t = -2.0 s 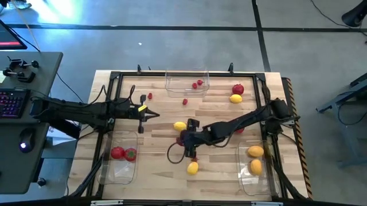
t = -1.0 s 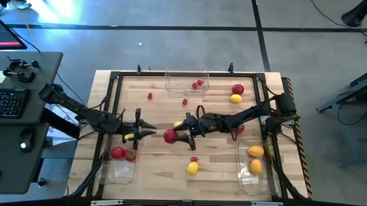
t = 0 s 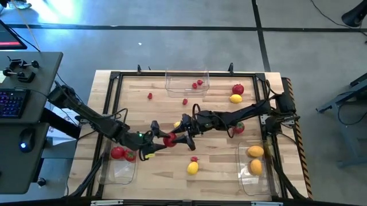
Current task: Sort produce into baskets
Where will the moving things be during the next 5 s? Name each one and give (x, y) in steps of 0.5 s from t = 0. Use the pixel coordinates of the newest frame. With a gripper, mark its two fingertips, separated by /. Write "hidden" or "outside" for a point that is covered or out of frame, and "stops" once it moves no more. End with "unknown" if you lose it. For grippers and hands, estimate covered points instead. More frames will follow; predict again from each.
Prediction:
red tomato: (170, 140) (170, 138) (171, 139) (172, 139) (171, 138) (171, 139) (170, 140) (171, 142) (172, 142) (155, 149) (134, 158)
robot's left gripper: (171, 137)/(167, 146) (170, 136)/(167, 145) (162, 129)/(162, 134) (164, 131)/(164, 134) (166, 129)/(164, 140) (166, 134)/(164, 145) (167, 136)/(164, 147) (171, 136)/(168, 147) (172, 138)/(169, 147) (167, 138)/(164, 147) (136, 151)/(132, 161)
robot's right gripper: (172, 140)/(171, 133) (171, 139)/(170, 132) (172, 139)/(171, 133) (172, 138)/(171, 132) (172, 139)/(172, 132) (172, 138)/(171, 132) (172, 140)/(171, 133) (172, 141)/(171, 134) (172, 141)/(171, 133) (177, 131)/(178, 121) (180, 128)/(180, 124)

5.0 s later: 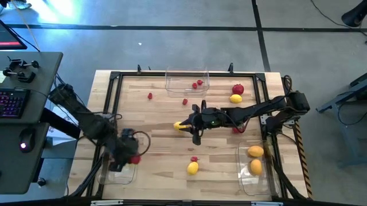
red tomato: (134, 158) hidden hidden hidden hidden (115, 167) stops
robot's left gripper: (136, 151)/(132, 161) (115, 159)/(114, 167) (117, 158)/(117, 167) (116, 157)/(116, 168) (126, 156)/(125, 159) (156, 143)/(156, 143) (173, 129)/(173, 129) (173, 120)/(173, 120) stops
robot's right gripper: (180, 128)/(180, 124) (180, 128)/(180, 128) (180, 128)/(180, 128) (181, 128)/(181, 128) (182, 126)/(182, 126) (186, 121)/(186, 121) (199, 118)/(199, 118) (206, 111)/(206, 111) (227, 101)/(232, 94) (229, 100)/(234, 92) (233, 104)/(235, 95)

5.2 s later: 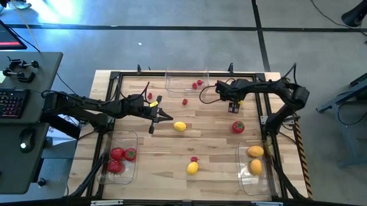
yellow lemon: (237, 100) (240, 101) (237, 103) hidden (251, 151) (245, 152) (242, 153) stops
robot's right gripper: (235, 103)/(236, 95) (236, 103)/(238, 97) (233, 103)/(235, 99) (233, 129)/(236, 124) (249, 152)/(254, 149) (242, 149)/(246, 147) (238, 147)/(246, 141) (235, 126)/(243, 120) (216, 113)/(219, 109) (221, 101)/(228, 96) (233, 91)/(243, 87)

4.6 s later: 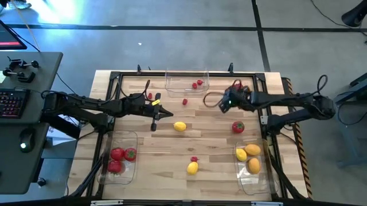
red tomato: (238, 89) hidden hidden hidden (228, 86) (214, 94) (206, 103) (198, 107) (186, 112) (184, 113) (182, 114)
robot's left gripper: (173, 115)/(173, 115) (173, 115)/(173, 115) (173, 115)/(173, 115) (173, 115)/(173, 115) (173, 113)/(173, 113) (173, 115)/(173, 116) (174, 109)/(175, 116) (181, 110)/(184, 121) (183, 107)/(187, 117) (184, 108)/(187, 118) (181, 111)/(183, 119)
robot's right gripper: (224, 99)/(231, 94) (234, 91)/(244, 87) (233, 89)/(242, 86) (234, 91)/(241, 88) (224, 87)/(232, 84) (212, 96)/(218, 92) (208, 105)/(211, 100) (201, 111)/(202, 104) (189, 115)/(190, 108) stops

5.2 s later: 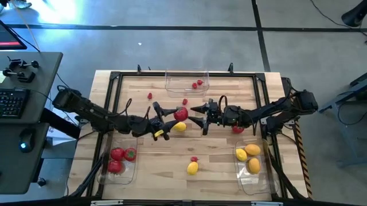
red tomato: (181, 114) (161, 130) (124, 162) (126, 161) (127, 162) (128, 163) (128, 164) (127, 171) (126, 175) stops
robot's left gripper: (179, 112)/(180, 119) (160, 125)/(160, 134) (126, 157)/(122, 164) (124, 157)/(121, 164) (126, 156)/(125, 165) (127, 156)/(126, 165) (127, 156)/(126, 165) (127, 155)/(124, 167) (139, 148)/(133, 160) (154, 139)/(147, 150) (162, 122)/(157, 135)
robot's right gripper: (189, 116)/(191, 109) (190, 114)/(193, 107) (191, 112)/(194, 104) (191, 112)/(194, 104) (191, 112)/(194, 104) (191, 112)/(194, 104) (191, 112)/(195, 104) (192, 114)/(195, 106) (183, 135)/(183, 126) (177, 131)/(179, 121) (179, 130)/(181, 120)

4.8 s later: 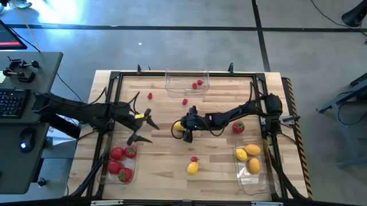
yellow lemon: (180, 126) (179, 124) (197, 133) (234, 151) (247, 157) (246, 163) (245, 166) stops
robot's left gripper: (159, 131)/(152, 143) (162, 113)/(159, 125) (162, 111)/(159, 124) (162, 111)/(159, 123) (162, 111)/(159, 123) (162, 111)/(159, 123) (162, 111)/(159, 123) (162, 109)/(160, 121) (162, 108)/(161, 120) (162, 108)/(161, 120) (161, 106)/(161, 114)
robot's right gripper: (178, 130)/(180, 121) (179, 128)/(181, 121) (196, 136)/(198, 130) (235, 155)/(237, 149) (247, 160)/(251, 156) (246, 163)/(251, 160) (247, 160)/(254, 154) (246, 141)/(251, 136) (221, 126)/(221, 126) (206, 116)/(207, 113) (187, 108)/(194, 104)

